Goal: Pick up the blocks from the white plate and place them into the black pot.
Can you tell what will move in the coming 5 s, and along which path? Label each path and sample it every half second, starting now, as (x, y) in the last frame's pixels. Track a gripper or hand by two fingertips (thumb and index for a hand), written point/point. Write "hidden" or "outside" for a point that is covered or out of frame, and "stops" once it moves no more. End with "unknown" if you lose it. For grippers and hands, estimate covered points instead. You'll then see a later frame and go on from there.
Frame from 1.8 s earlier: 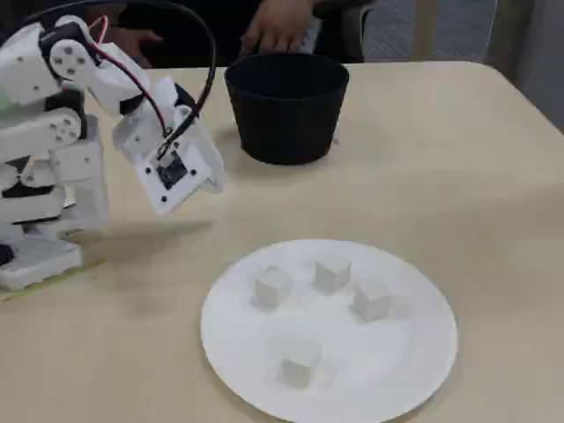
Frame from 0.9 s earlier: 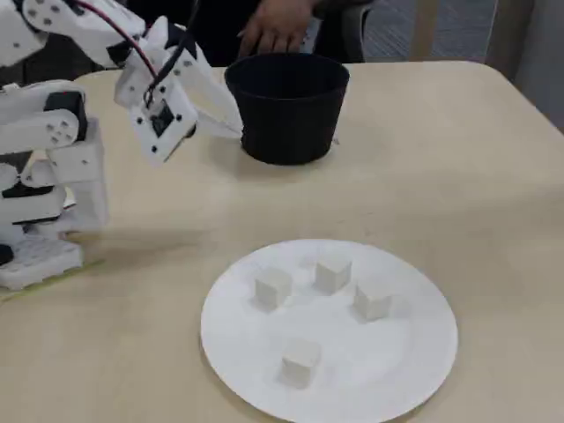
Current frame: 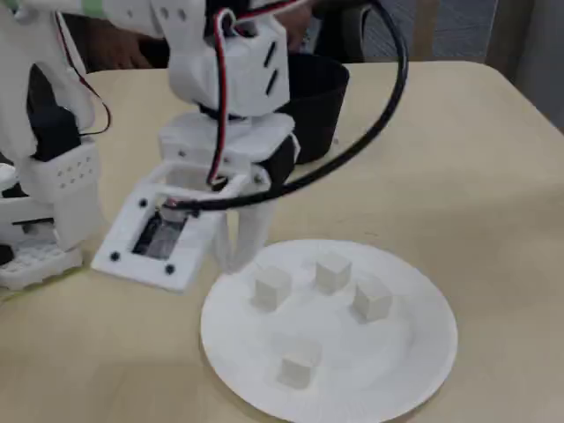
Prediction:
white cube block: (300, 363) (300, 363) (300, 363) (294, 362) (297, 354) (344, 143) (281, 54) hidden hidden hidden hidden
gripper: (234, 269)/(234, 269) (232, 308)/(312, 334) (245, 338)/(335, 374) (252, 346)/(313, 372) (273, 362)/(295, 371) (344, 172)/(367, 166) (270, 56)/(280, 45) (273, 66)/(288, 42) (312, 94)/(313, 94) (326, 215)/(326, 215) (350, 255)/(351, 255)

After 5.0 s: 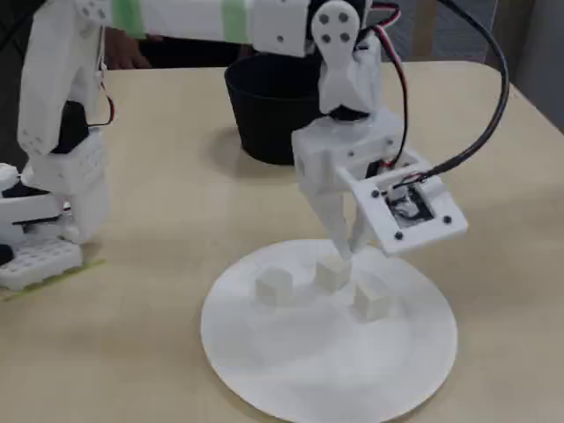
white cube block: (373, 300) (373, 300) (372, 300) (375, 300) (401, 131) (314, 41) hidden hidden hidden hidden hidden
gripper: (350, 255)/(351, 255) (340, 285)/(402, 270) (345, 306)/(387, 296) (360, 308)/(380, 304) (390, 143)/(407, 133) (309, 51)/(317, 41) (286, 79)/(294, 70) (285, 83)/(297, 69) (345, 97)/(345, 97) (347, 203)/(347, 203) (312, 223)/(312, 223)

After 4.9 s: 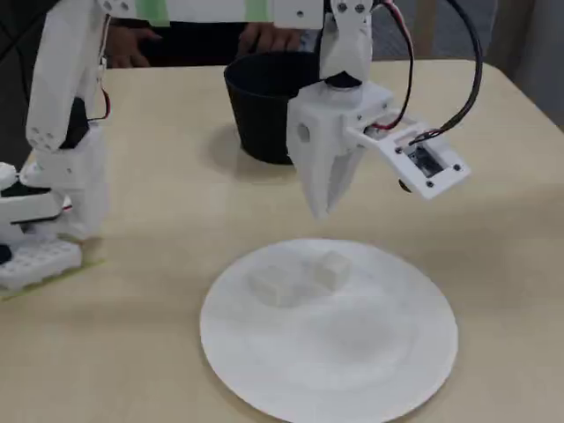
white cube block: (333, 271) (333, 271) (333, 272) (334, 270) (362, 134) (333, 35) (296, 58) hidden hidden hidden hidden
gripper: (321, 216)/(321, 216) (291, 258)/(335, 240) (285, 276)/(326, 260) (303, 274)/(319, 268) (371, 166)/(389, 157) (311, 18)/(321, 6) (288, 75)/(296, 64) (291, 76)/(312, 42) (340, 76)/(340, 76) (338, 175)/(338, 175) (232, 216)/(232, 216)

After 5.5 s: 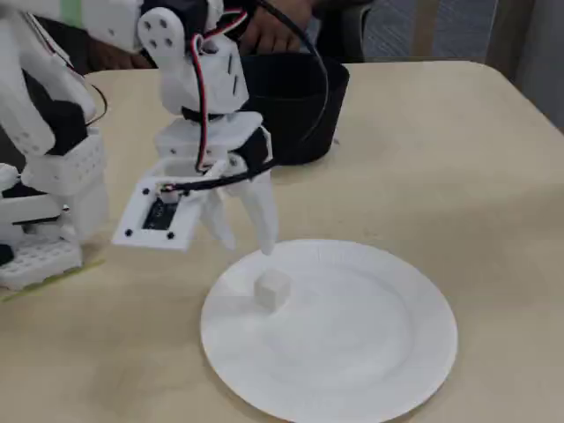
white cube block: (272, 289) (272, 289) (275, 290) (287, 293) (357, 183) hidden hidden hidden hidden hidden hidden
human hand on the right: (240, 37)/(242, 55) (240, 37)/(242, 55) (240, 37)/(242, 55) (240, 37)/(242, 55) (240, 37)/(241, 55) (240, 37)/(240, 56) (240, 37)/(240, 56) (240, 37)/(240, 56) (238, 36)/(239, 54) (227, 38)/(229, 56) (218, 42)/(216, 62)
gripper: (232, 252)/(261, 255) (238, 270)/(302, 283) (254, 290)/(320, 309) (273, 300)/(292, 306) (379, 223)/(401, 217) (342, 16)/(353, 1) (298, 55)/(305, 41) (291, 62)/(314, 13) (324, 46)/(324, 46) (254, 130)/(254, 130) (238, 184)/(238, 184)

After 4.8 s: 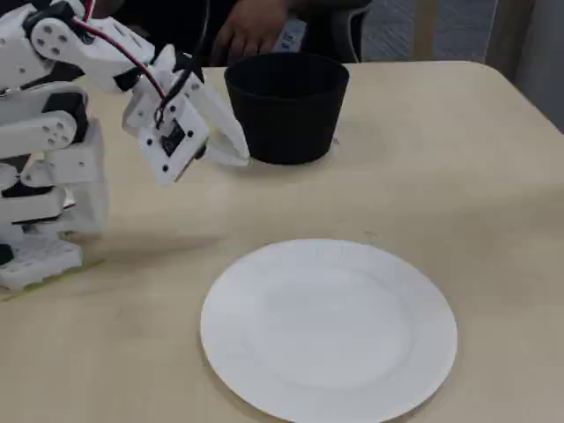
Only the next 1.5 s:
gripper: (244, 164)/(244, 164) (231, 202)/(231, 202) stops

